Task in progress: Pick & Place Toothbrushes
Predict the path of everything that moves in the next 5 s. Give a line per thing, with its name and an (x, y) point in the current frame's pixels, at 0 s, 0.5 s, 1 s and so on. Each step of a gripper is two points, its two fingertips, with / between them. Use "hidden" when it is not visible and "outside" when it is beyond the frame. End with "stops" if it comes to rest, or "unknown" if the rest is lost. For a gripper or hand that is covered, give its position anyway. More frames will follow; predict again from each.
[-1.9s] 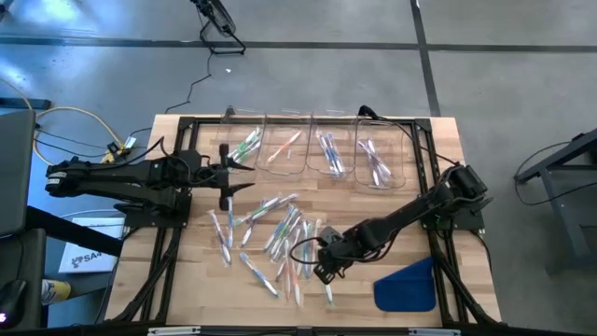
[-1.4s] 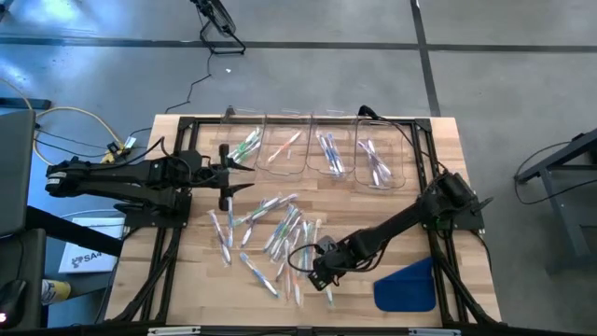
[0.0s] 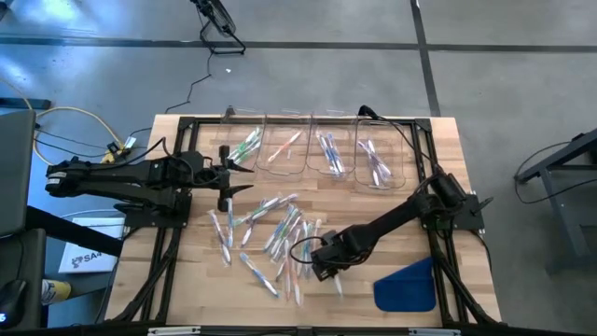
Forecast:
green wrapped toothbrush: (335, 273) (335, 263) (336, 254) (328, 228) (302, 190) (298, 183) (296, 181) (296, 181) (296, 182) (295, 182) (290, 172)
robot's left gripper: (254, 172)/(254, 185) (254, 172)/(254, 185) (254, 172)/(254, 185) (255, 170)/(255, 183) (265, 167)/(265, 181) (284, 170)/(283, 183) (293, 169)/(293, 183) (300, 172)/(299, 186) (300, 174)/(300, 181) stops
robot's right gripper: (337, 263)/(344, 259) (343, 258)/(347, 255) (344, 258)/(344, 258) (331, 235)/(331, 235) (304, 196)/(304, 196) (299, 184)/(300, 184) (299, 184)/(299, 184) (299, 183)/(300, 183) (300, 183)/(300, 183) (299, 185)/(300, 183) (301, 190)/(304, 180)

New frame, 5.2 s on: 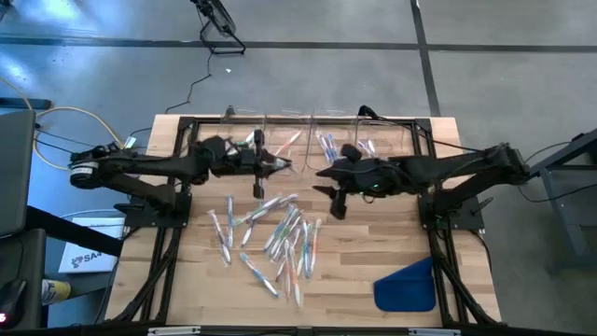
green wrapped toothbrush: (286, 166) (254, 126) (243, 129) (243, 134) (251, 143) (255, 147) stops
robot's left gripper: (292, 163)/(292, 164) (258, 124)/(258, 125) (237, 128)/(237, 128) (236, 127)/(237, 129) (228, 105)/(237, 115) (248, 110)/(252, 120) (254, 122)/(254, 122) (260, 144)/(260, 144) (260, 158)/(260, 158) (251, 162)/(251, 162) (250, 163)/(250, 163)
robot's right gripper: (315, 186)/(318, 175) (340, 185)/(342, 178) (334, 190)/(336, 183) (333, 191)/(335, 185) (333, 191)/(335, 185) (332, 191)/(334, 184) (326, 190)/(328, 183) (321, 180)/(322, 179) (318, 182)/(318, 182) (310, 191)/(310, 191) (290, 207)/(291, 207)

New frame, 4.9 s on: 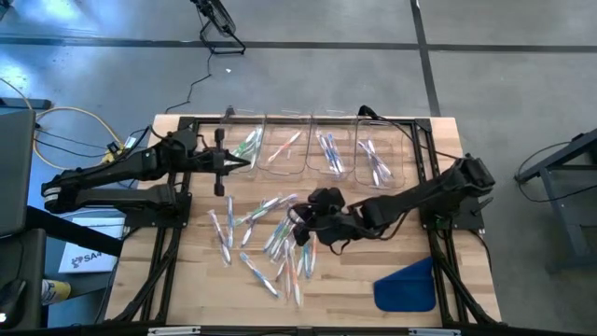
orange wrapped toothbrush: (314, 246) (314, 246) (314, 246) (314, 246) (314, 246) (316, 247) (327, 246) (335, 244) (334, 237) (329, 219) (325, 202)
robot's right gripper: (295, 207)/(295, 207) (288, 212)/(288, 212) (296, 242)/(296, 242) (306, 230)/(307, 230) (314, 231)/(320, 230) (315, 239)/(320, 238) (331, 235)/(334, 235) (337, 233)/(338, 233) (336, 232)/(336, 232) (320, 226)/(320, 226) (315, 204)/(315, 204)

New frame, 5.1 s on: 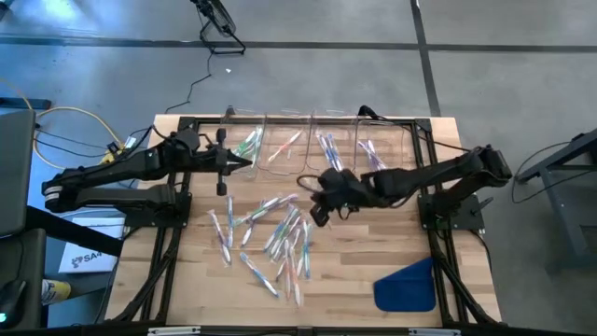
orange wrapped toothbrush: (324, 199) (310, 184) (296, 168) (294, 162) (294, 161) (294, 162) (294, 162) (294, 162) (292, 164) (281, 130) (279, 119)
robot's left gripper: (253, 163)/(253, 163) (276, 158)/(276, 160) (289, 160)/(288, 169) (293, 160)/(292, 170) (295, 163)/(294, 173) (297, 161)/(297, 170) (297, 163)/(297, 167) (297, 166)/(297, 167) (297, 166)/(296, 167) (286, 132)/(286, 133) (279, 121)/(279, 121)
robot's right gripper: (313, 196)/(313, 196) (303, 176)/(303, 176) (291, 165)/(291, 165) (291, 158)/(292, 158) (290, 158)/(290, 158) (290, 160)/(290, 160) (290, 160)/(290, 160) (290, 161)/(290, 160) (298, 160)/(300, 151) (330, 161)/(333, 152) (319, 171)/(322, 162)

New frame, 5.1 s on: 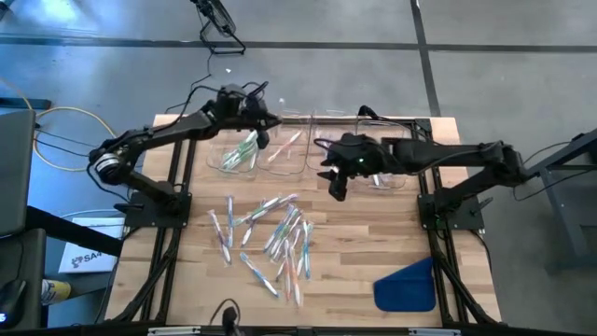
orange wrapped toothbrush: (279, 117) (280, 125) (281, 133) (284, 138) (288, 143) stops
robot's left gripper: (281, 120)/(281, 121) (282, 135)/(282, 136) (282, 135)/(282, 137) (282, 132)/(284, 138) (293, 126)/(293, 134) (295, 131)/(293, 140) (289, 121)/(287, 131) (256, 150)/(256, 162) (242, 174)/(239, 187) (246, 180)/(242, 192) (246, 180)/(242, 192)
robot's right gripper: (319, 174)/(322, 165) (319, 175)/(322, 167) (319, 175)/(322, 167) (319, 175)/(322, 167) (319, 178)/(321, 169) (319, 184)/(320, 175) (312, 175)/(316, 167) (306, 191)/(309, 183) (302, 213)/(305, 206) (294, 224)/(296, 220) (299, 230)/(300, 228)

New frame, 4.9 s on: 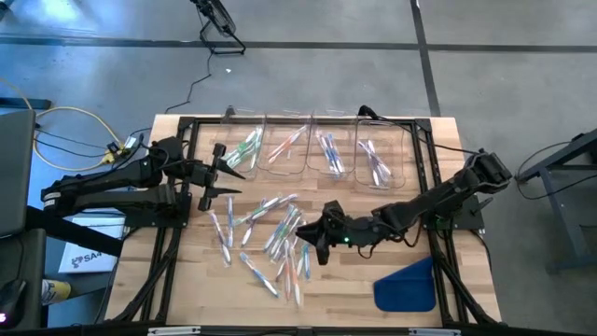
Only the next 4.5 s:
orange wrapped toothbrush: (287, 270) (287, 270) (288, 270) (296, 267) (301, 265) stops
blue wrapped toothbrush: (307, 251) (307, 251) (307, 251) (318, 259) (326, 264) stops
green wrapped toothbrush: (304, 250) (304, 250) (304, 250) (318, 257) (326, 262) stops
purple wrapped toothbrush: (288, 255) (288, 255) (289, 254) (302, 255) (310, 256) stops
pale wrapped toothbrush: (287, 239) (287, 239) (289, 238) (309, 231) (324, 226) (326, 224) stops
robot's right gripper: (297, 231)/(299, 228) (276, 252)/(277, 251) (278, 242)/(278, 242) (310, 240)/(310, 239) (317, 223)/(317, 223) (315, 214)/(316, 214) (316, 218)/(324, 215) (325, 215)/(333, 216) stops

